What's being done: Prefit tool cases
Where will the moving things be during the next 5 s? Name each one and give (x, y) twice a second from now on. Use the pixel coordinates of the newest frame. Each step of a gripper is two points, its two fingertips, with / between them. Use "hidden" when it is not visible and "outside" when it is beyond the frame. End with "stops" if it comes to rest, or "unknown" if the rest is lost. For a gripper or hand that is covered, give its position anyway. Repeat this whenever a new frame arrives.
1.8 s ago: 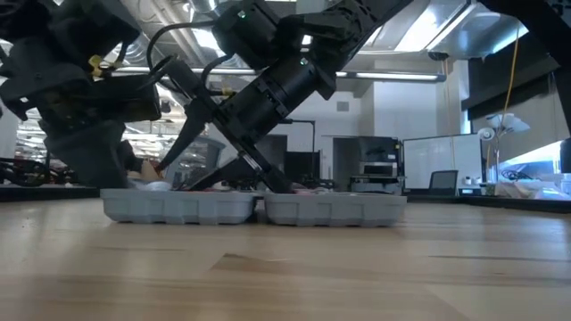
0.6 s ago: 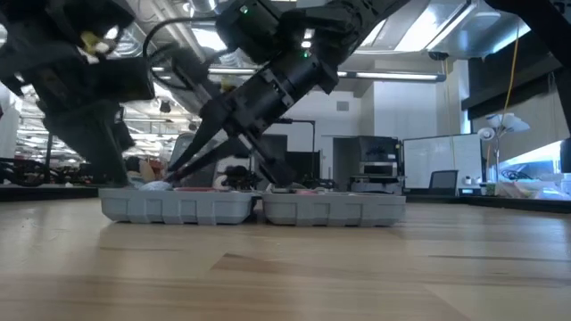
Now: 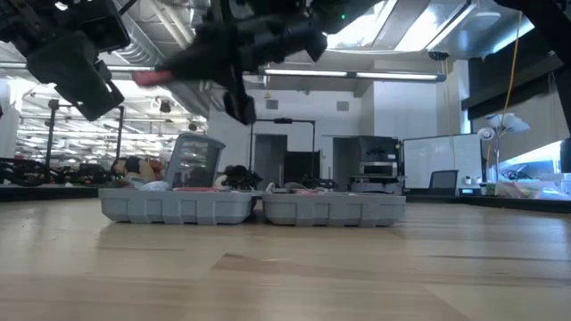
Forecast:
hex key set in pink holder: (153, 78) (181, 57) (223, 34) hidden hidden hidden hidden hidden hidden hidden hidden
robot's left gripper: (112, 105)/(112, 105) (141, 69)/(140, 64) (176, 10)/(177, 2) outside outside outside outside outside outside outside outside
robot's right gripper: (161, 78)/(161, 78) (185, 51)/(185, 51) (226, 21)/(226, 21) outside outside outside outside outside stops

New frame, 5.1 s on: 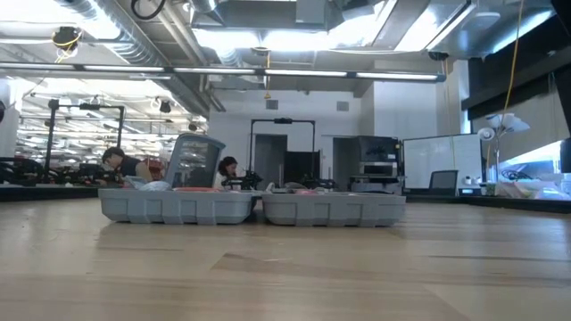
hex key set in pink holder: hidden hidden hidden hidden (147, 114) (93, 164) (55, 200) (83, 178) (111, 156) (136, 143) (151, 167)
robot's left gripper: outside outside outside (179, 42)/(179, 40) (150, 113)/(150, 111) (70, 191)/(72, 188) (23, 231)/(26, 229) (32, 231)/(34, 229) (57, 184)/(59, 182) (147, 154)/(148, 152) (162, 189)/(164, 188)
robot's right gripper: outside outside outside outside outside outside (114, 68)/(114, 68) (126, 119)/(126, 119) (241, 83)/(241, 83) (304, 93)/(304, 93) (296, 85)/(296, 85)

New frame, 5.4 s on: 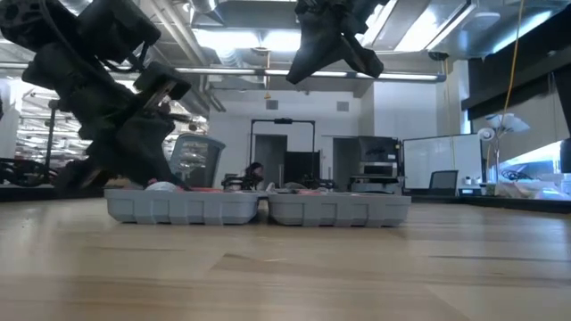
gray plastic tool case: (258, 208) (247, 207) (227, 207) (215, 207) (211, 207) (211, 207) (232, 207) (284, 209) (320, 209) (359, 211) (376, 211)
hex key set in pink holder: (163, 186) (158, 186) (148, 186) hidden hidden hidden hidden hidden hidden hidden hidden
robot's left gripper: (170, 190)/(172, 188) (156, 198)/(168, 186) (138, 193)/(151, 181) (109, 186)/(121, 175) (108, 159)/(117, 148) (50, 196)/(51, 195) (110, 210)/(110, 210) (160, 210)/(160, 210) (190, 199)/(190, 199) (204, 203)/(204, 203) (149, 207)/(149, 207)
robot's right gripper: (292, 82)/(292, 82) (293, 83)/(293, 83) (295, 85)/(295, 85) (299, 89)/(299, 89) (244, 75)/(244, 75) (154, 124)/(154, 124) (174, 163)/(174, 163) (217, 152)/(217, 152) (246, 120)/(246, 120) (291, 135)/(291, 135) (250, 169)/(250, 169)

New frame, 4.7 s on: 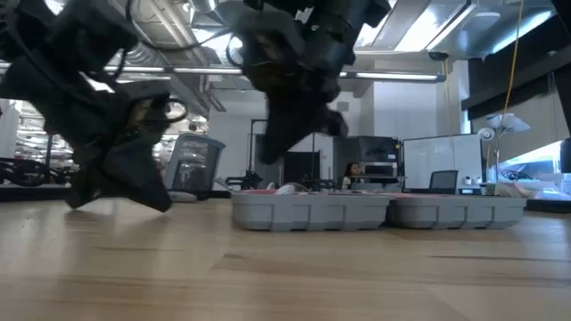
gray plastic tool case: (376, 211) (374, 211) (368, 212) (372, 210) (382, 209) (388, 209) (388, 209) (386, 209) stops
robot's left gripper: (171, 210)/(171, 210) (151, 206)/(151, 206) (153, 205)/(153, 205) (153, 205)/(153, 205) (154, 204)/(154, 204) (156, 203)/(156, 203) (160, 201)/(160, 201) (178, 184)/(178, 184) stops
robot's right gripper: (273, 163)/(273, 163) (253, 176)/(253, 176) (245, 209)/(245, 209) (263, 163)/(263, 163) (271, 215)/(271, 215) (278, 169)/(278, 169) (311, 218)/(311, 218) (287, 171)/(287, 171) (292, 190)/(292, 190) (280, 201)/(280, 201) (274, 177)/(274, 177)

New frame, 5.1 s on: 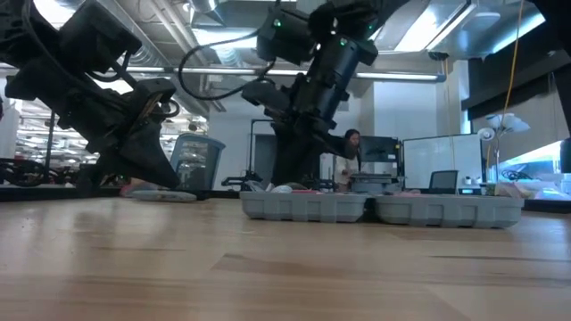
gray plastic tool case: (382, 209) (390, 209) (397, 209) (399, 209) (399, 209) (405, 209) (365, 210) (304, 210) (269, 209) (214, 209) (227, 197)
robot's left gripper: (178, 185)/(178, 185) (178, 185)/(178, 185) (191, 174)/(191, 174) (208, 171)/(208, 171) (241, 188)/(241, 188) (272, 191)/(272, 191) (251, 182)/(251, 182) (182, 146)/(182, 146) (143, 188)/(143, 188) (132, 205)/(132, 205) (145, 179)/(145, 179)
robot's right gripper: (278, 184)/(278, 184) (288, 207)/(288, 207) (304, 116)/(304, 116) (493, 123)/(493, 123) (530, 179)/(530, 179) (483, 213)/(483, 213) (438, 217)/(438, 217) (415, 213)/(415, 213) (374, 220)/(374, 220) (354, 216)/(354, 216) (359, 224)/(359, 224)

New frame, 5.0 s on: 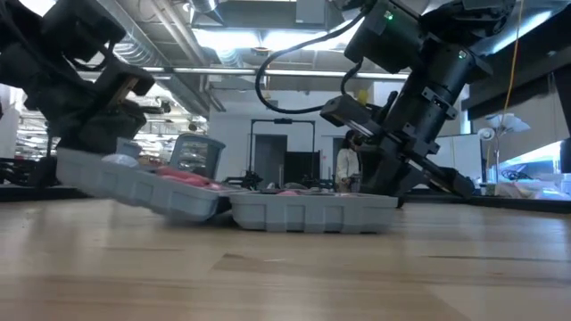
gray plastic tool case: (227, 197) (230, 174) (226, 163) (229, 154) (235, 172) (244, 184) (243, 181) (241, 178) (232, 169) (218, 157) (206, 155)
hex key set in pink holder: (145, 169) (170, 117) (188, 106) (236, 111) (273, 159) (299, 188) (294, 188) (294, 188) (292, 188) (287, 188) (285, 188)
pink and black pliers: (192, 182) (193, 160) (195, 157) (202, 158) (215, 174) (228, 183) (227, 182) (224, 181) (221, 180) stops
robot's left gripper: (145, 179)/(145, 179) (171, 127)/(171, 127) (187, 114)/(187, 114) (236, 118)/(236, 118) (249, 145)/(249, 145) (252, 188)/(252, 188) (255, 135)/(255, 135) (146, 208)/(146, 208) (165, 212)/(165, 212) (165, 212)/(165, 212) (77, 171)/(77, 171)
robot's right gripper: (359, 224)/(359, 224) (352, 222)/(352, 222) (340, 214)/(340, 214) (319, 198)/(319, 198) (382, 183)/(382, 183) (381, 158)/(381, 158) (406, 148)/(406, 148) (334, 184)/(334, 184) (263, 125)/(263, 125) (201, 123)/(201, 123) (200, 120)/(200, 120)

